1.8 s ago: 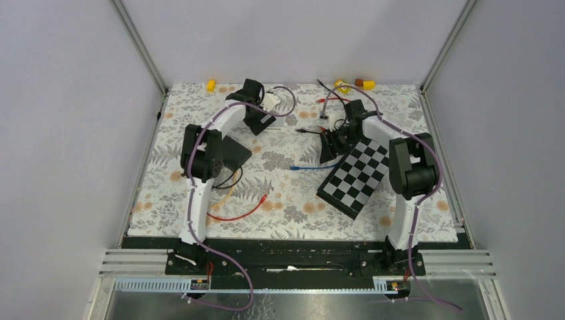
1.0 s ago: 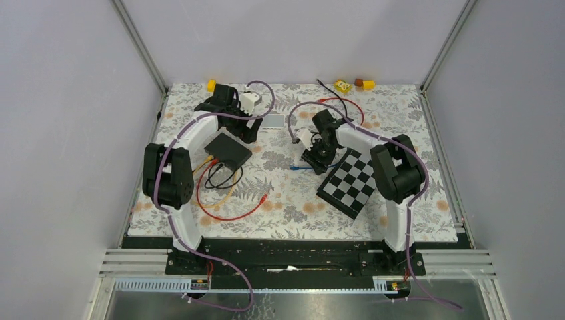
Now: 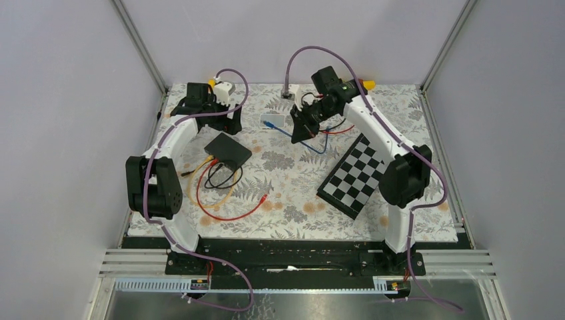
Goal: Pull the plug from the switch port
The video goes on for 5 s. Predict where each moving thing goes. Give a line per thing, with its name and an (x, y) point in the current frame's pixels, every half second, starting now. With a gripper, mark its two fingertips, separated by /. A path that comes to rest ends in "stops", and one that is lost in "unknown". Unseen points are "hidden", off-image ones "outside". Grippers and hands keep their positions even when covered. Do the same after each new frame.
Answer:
blue network cable: (303, 136) (300, 130) (307, 125) (312, 121) (319, 110) (331, 92) (338, 92) (336, 114) (337, 127) stops
robot's left gripper: (221, 120)/(240, 128) (219, 120)/(239, 127) (219, 121)/(239, 128) (219, 122)/(238, 128) (218, 123)/(237, 129) (218, 123)/(237, 129) (218, 123)/(237, 129) (218, 123)/(237, 129) (218, 124)/(237, 129) (213, 130)/(233, 134) (202, 144)/(222, 146)
robot's right gripper: (292, 142)/(292, 141) (295, 133)/(296, 132) (305, 120)/(305, 120) (305, 115)/(305, 115) (316, 103)/(316, 103) (323, 86)/(324, 86) (331, 81)/(331, 80) (327, 119)/(328, 118) (321, 140)/(323, 134) (319, 147)/(329, 131) (316, 153)/(328, 136)

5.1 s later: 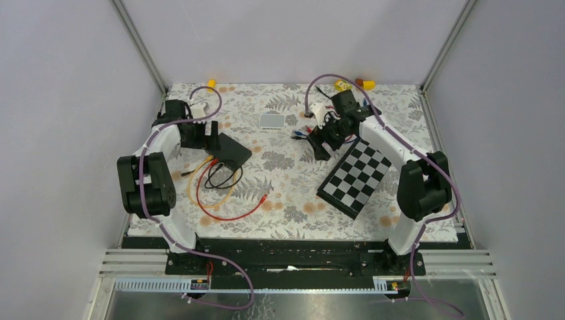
black network switch: (228, 151) (230, 151) (246, 153) (262, 158) (275, 166) (283, 171) (288, 174) (288, 174) (288, 174) (288, 174) (293, 174)
yellow network cable: (210, 183) (211, 183) (218, 181) (227, 179) (236, 179) (242, 180) (245, 180) stops
long red network cable: (227, 196) (228, 196) (232, 195) (238, 195) (242, 198) (245, 202) (246, 203) stops
coiled black network cable: (216, 175) (217, 175) (226, 175) (235, 177) (243, 179) (248, 180) (251, 179) stops
robot's left gripper: (199, 147)/(219, 149) (203, 156)/(221, 152) (220, 153)/(231, 149) (248, 155)/(258, 152) (258, 157)/(266, 154) (270, 160)/(278, 159) (276, 161)/(285, 161) (265, 149)/(276, 157) (254, 158)/(265, 169) (259, 159)/(268, 169) (274, 162)/(280, 167)
robot's right gripper: (316, 158)/(328, 142) (295, 162)/(305, 149) (274, 164)/(284, 157) (271, 164)/(280, 160) (282, 161)/(286, 162) (291, 154)/(295, 154) (298, 155)/(304, 155) (302, 161)/(309, 158) (302, 165)/(308, 163) stops

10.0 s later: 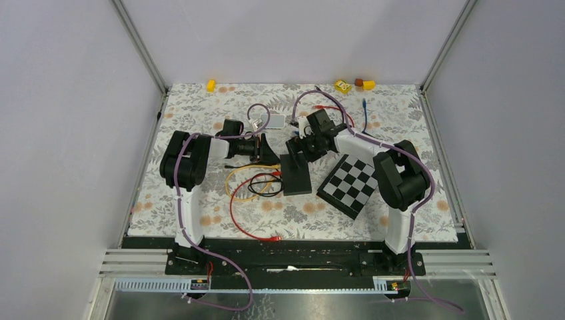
long red network cable: (252, 207) (252, 208) (252, 208) (257, 209) (269, 212) (275, 212) stops
coiled black network cable: (260, 180) (258, 182) (258, 182) (261, 183) (269, 183) stops
robot's right gripper: (291, 168)/(307, 159) (292, 173)/(307, 165) (291, 170)/(305, 163) (292, 160)/(303, 155) (290, 153)/(301, 147) (294, 159)/(307, 151) (296, 166)/(310, 158) stops

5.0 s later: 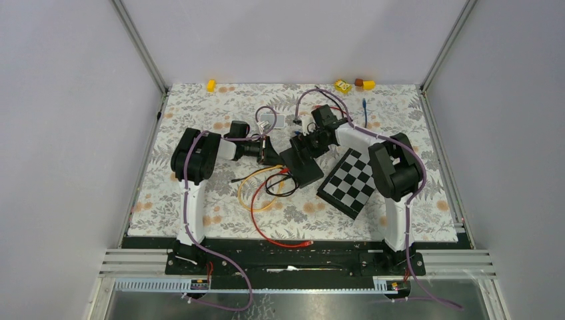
yellow network cable: (260, 187) (260, 187) (260, 187) (260, 187) (260, 187) (260, 187) (260, 187) (260, 187) (259, 188) (254, 188) (237, 183)
robot's left gripper: (285, 164)/(285, 164) (285, 164)/(285, 164) (285, 164)/(285, 164) (285, 164)/(285, 164) (285, 164)/(285, 164) (284, 164)/(284, 164) (284, 164)/(284, 163) (283, 164)/(284, 163) (282, 164)/(282, 164) (275, 163)/(275, 163) (248, 148)/(248, 148)

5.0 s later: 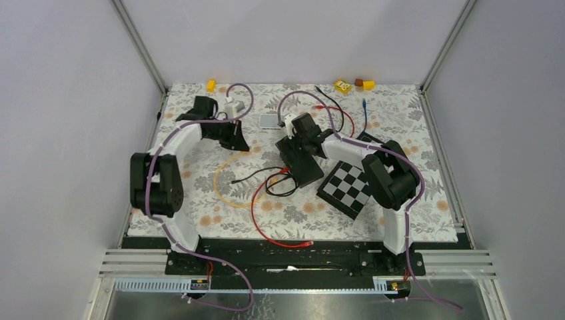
yellow network cable: (237, 183) (223, 170) (200, 159) (170, 136) (187, 143) (192, 152) (198, 154) (196, 156) (195, 158) (200, 157) (202, 156)
robot's left gripper: (248, 149)/(249, 149) (220, 125)/(221, 126) (190, 104)/(192, 104) (172, 100)/(173, 100) (181, 105)/(182, 105) (180, 122)/(182, 122) (178, 129)/(188, 128) (180, 134)/(194, 132) (175, 135)/(192, 132) (174, 132)/(194, 128) (199, 132)/(216, 130)

